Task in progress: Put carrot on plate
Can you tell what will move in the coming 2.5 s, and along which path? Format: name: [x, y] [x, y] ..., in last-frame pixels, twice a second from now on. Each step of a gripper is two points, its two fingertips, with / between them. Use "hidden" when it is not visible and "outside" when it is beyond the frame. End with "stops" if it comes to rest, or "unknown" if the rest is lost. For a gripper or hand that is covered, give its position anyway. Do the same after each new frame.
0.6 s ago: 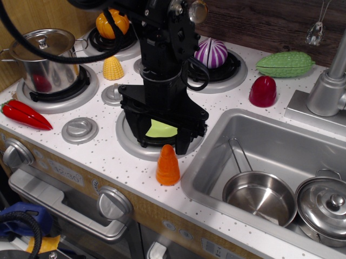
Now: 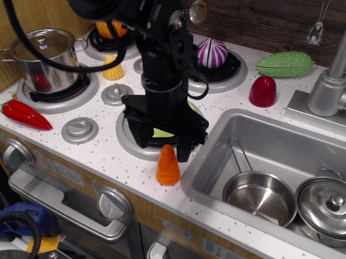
orange toy carrot: [168, 167] [168, 167] [165, 171] [156, 130] [158, 99] [159, 98]
black robot gripper: [143, 147]/[182, 161] [146, 160]/[182, 172] [151, 170]/[175, 179] [142, 126]/[165, 136] [145, 95]/[163, 105] [146, 94]/[163, 105]

